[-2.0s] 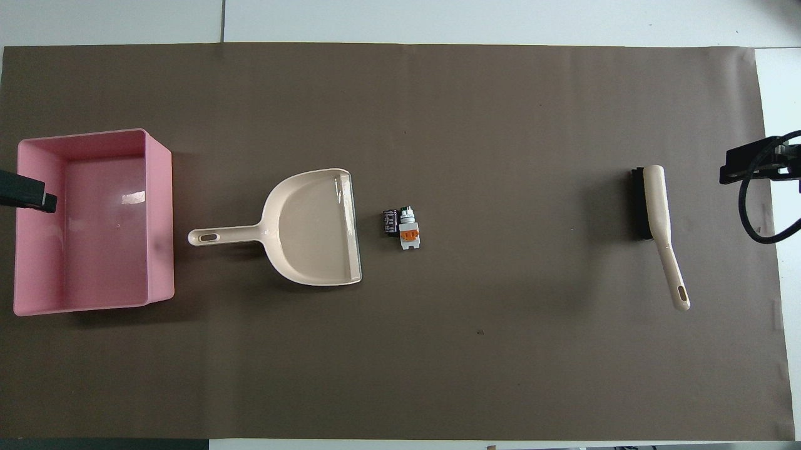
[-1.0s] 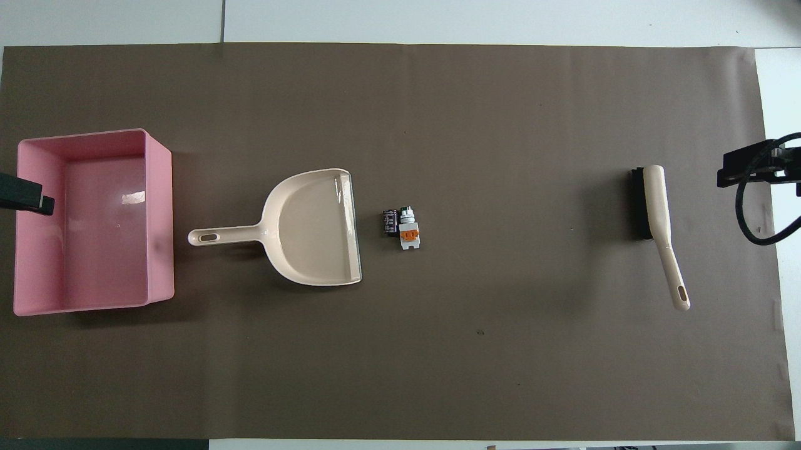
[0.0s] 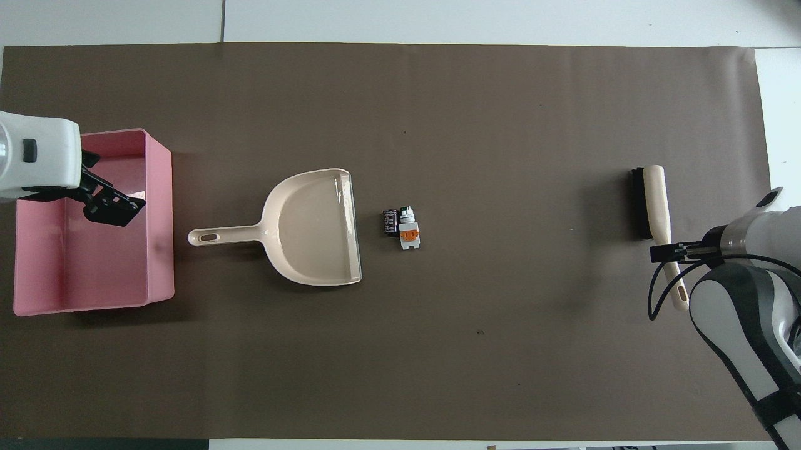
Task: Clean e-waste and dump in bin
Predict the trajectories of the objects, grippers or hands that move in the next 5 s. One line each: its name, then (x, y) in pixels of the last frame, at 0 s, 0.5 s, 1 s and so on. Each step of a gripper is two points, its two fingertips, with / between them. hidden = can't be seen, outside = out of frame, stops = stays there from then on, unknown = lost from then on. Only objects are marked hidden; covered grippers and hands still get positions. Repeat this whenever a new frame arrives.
beige hand brush with black bristles: (660, 228) (660, 228) (660, 228) (660, 228) (660, 228) (658, 227) (639, 215) (531, 234) (472, 261) (424, 266) (365, 268)
small black capacitor: (390, 221) (390, 221) (390, 221) (390, 221) (390, 221) (390, 221) (390, 221) (390, 221) (390, 221) (381, 221) (323, 212)
grey push-button switch with orange and green sides: (409, 229) (409, 229) (409, 229) (409, 229) (409, 229) (409, 229) (409, 229) (409, 229) (409, 229) (398, 230) (342, 232)
robot's left gripper: (134, 203)/(92, 160) (204, 240)/(194, 189) (236, 250)/(230, 204) (241, 251)/(234, 206) (251, 251)/(243, 210) (251, 237)/(248, 222) (244, 229)/(242, 213) (246, 231)/(246, 215) (257, 233)/(257, 218) (262, 234)/(261, 218) (264, 234)/(263, 219)
robot's right gripper: (704, 253)/(655, 254) (696, 260)/(649, 262) (690, 264)/(649, 266) (687, 265)/(654, 267) (684, 267)/(656, 268) (675, 268)/(662, 269) (656, 256)/(642, 256) (537, 276)/(523, 276) (475, 304)/(462, 304) (438, 305)/(425, 306) (376, 308)/(364, 310)

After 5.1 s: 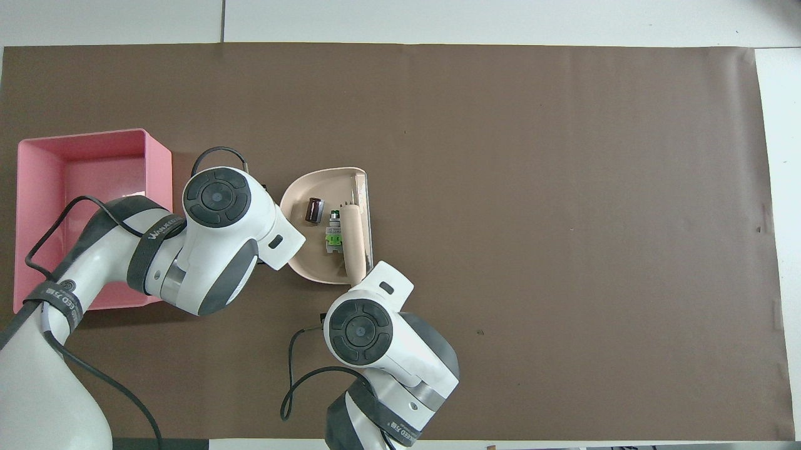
beige dustpan: (312, 226) (309, 229) (294, 220) (252, 206) (152, 190) (35, 176) (26, 194) (38, 206) (40, 209) (67, 208) (166, 219)
beige hand brush with black bristles: (357, 269) (349, 270) (401, 266) (563, 221) (667, 218) (671, 226) (669, 236) stops
small black capacitor: (314, 210) (311, 212) (293, 205) (244, 190) (143, 175) (35, 160) hidden (113, 195) (140, 199) hidden hidden
grey push-button switch with orange and green sides: (334, 233) (324, 235) (310, 229) (271, 214) (174, 200) (56, 187) (52, 206) (103, 216) (124, 215) hidden hidden
robot's left gripper: (264, 234)/(263, 219) (261, 233)/(261, 217) (244, 226)/(244, 211) (207, 218)/(207, 201) (94, 206)/(92, 187) outside outside outside outside outside (118, 217)/(121, 199)
robot's right gripper: (368, 310)/(356, 312) (361, 310)/(348, 312) (407, 311)/(392, 312) (594, 261)/(579, 261) (687, 262)/(673, 264) (691, 267)/(678, 268) (687, 276)/(674, 277) (685, 277)/(672, 278) (695, 277)/(663, 279) (703, 233)/(648, 234) (751, 198)/(682, 191)

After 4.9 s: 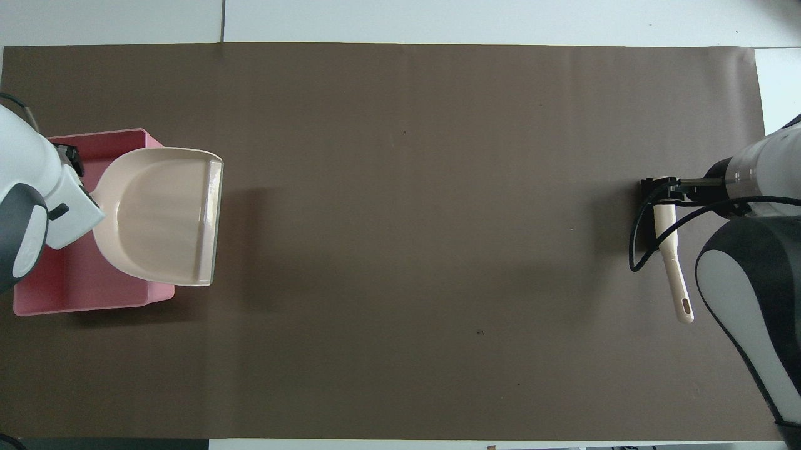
beige dustpan: (140, 214) (234, 233) (279, 239) stops
robot's left gripper: (68, 212)/(71, 193) (192, 235)/(194, 218) (228, 238)/(230, 222) (229, 241)/(231, 220) (214, 248)/(206, 200) (188, 252)/(141, 227) (129, 202)/(68, 203) (26, 197)/outside (23, 202)/outside (35, 207)/outside (43, 205)/outside
robot's right gripper: (717, 200)/(653, 197) outside/(767, 193) outside/(747, 203) outside/(744, 203) outside/(724, 189) (790, 201)/(713, 191) stops

